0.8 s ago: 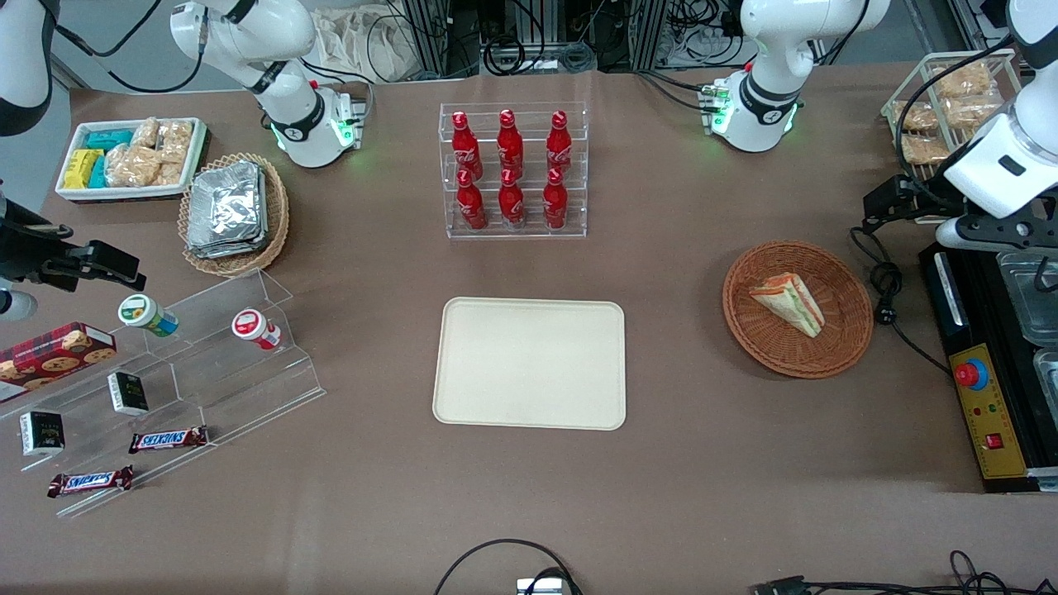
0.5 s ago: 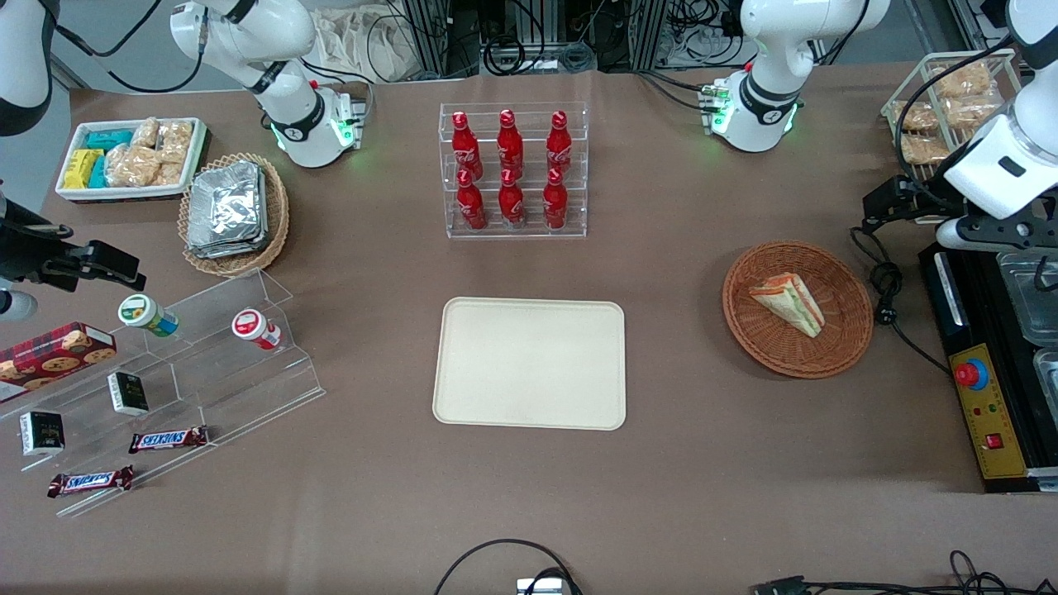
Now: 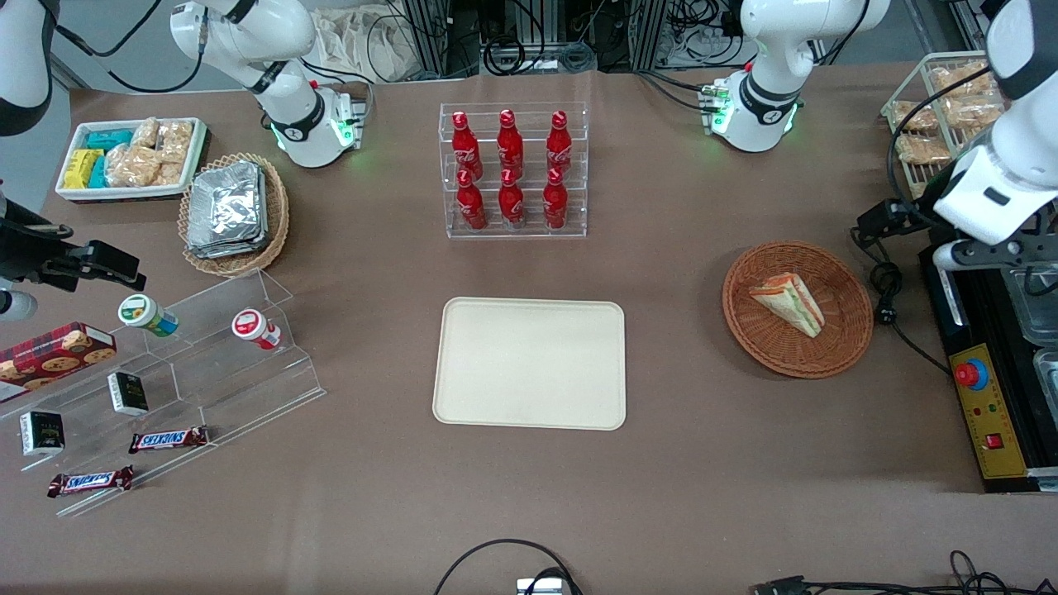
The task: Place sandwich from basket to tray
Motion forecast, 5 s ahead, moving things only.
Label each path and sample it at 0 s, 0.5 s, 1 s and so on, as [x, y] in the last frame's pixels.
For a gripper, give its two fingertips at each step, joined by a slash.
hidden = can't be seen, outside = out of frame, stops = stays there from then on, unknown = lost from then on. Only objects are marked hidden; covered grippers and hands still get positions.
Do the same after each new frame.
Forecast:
wrapped triangular sandwich: [789, 302] [789, 302] [789, 302] [789, 302] [788, 303] [786, 304] [784, 306] [762, 313] [719, 322] [653, 334] [629, 341]
gripper: [864, 244]/[928, 239] [828, 279]/[878, 262] [801, 287]/[841, 265] [785, 295]/[818, 272] [776, 304]/[806, 282] [775, 305]/[797, 289] [778, 304]/[789, 296] [758, 300]/[767, 297] [716, 306]/[727, 305] [648, 316]/[657, 317] [603, 325]/[611, 327]

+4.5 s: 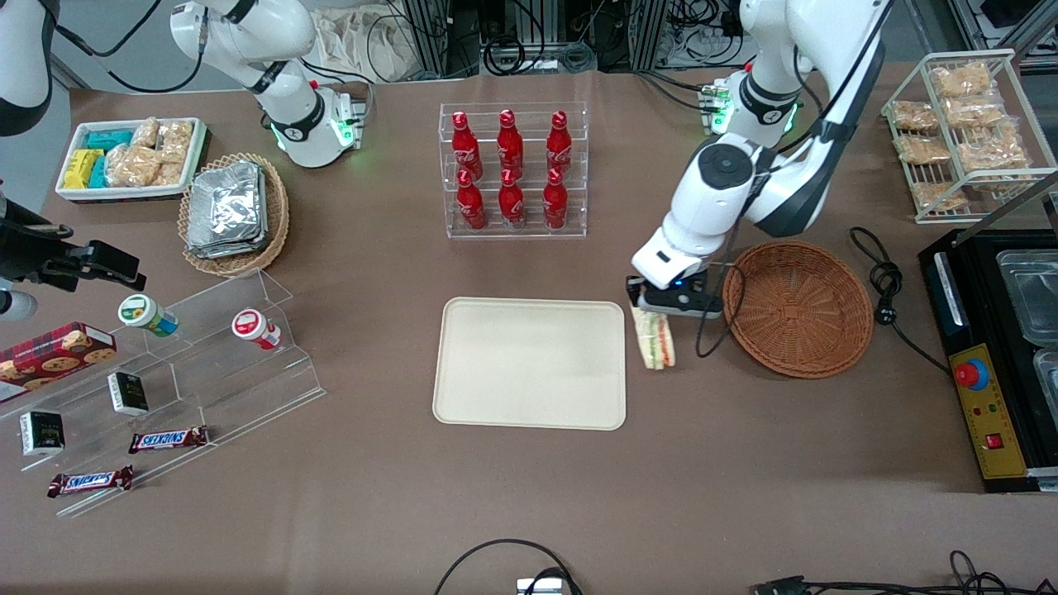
wrapped triangular sandwich: [653, 334] [629, 341] [606, 348] [585, 353] stops
gripper: [648, 316]/[657, 317] [603, 325]/[611, 327] [588, 334]/[595, 336] [583, 339]/[592, 342] [571, 337]/[609, 346] [572, 347]/[617, 355] [582, 363]/[630, 365] [628, 374]/[681, 369] [702, 380]/[757, 364] [741, 381]/[796, 360] [805, 359]/[865, 340]

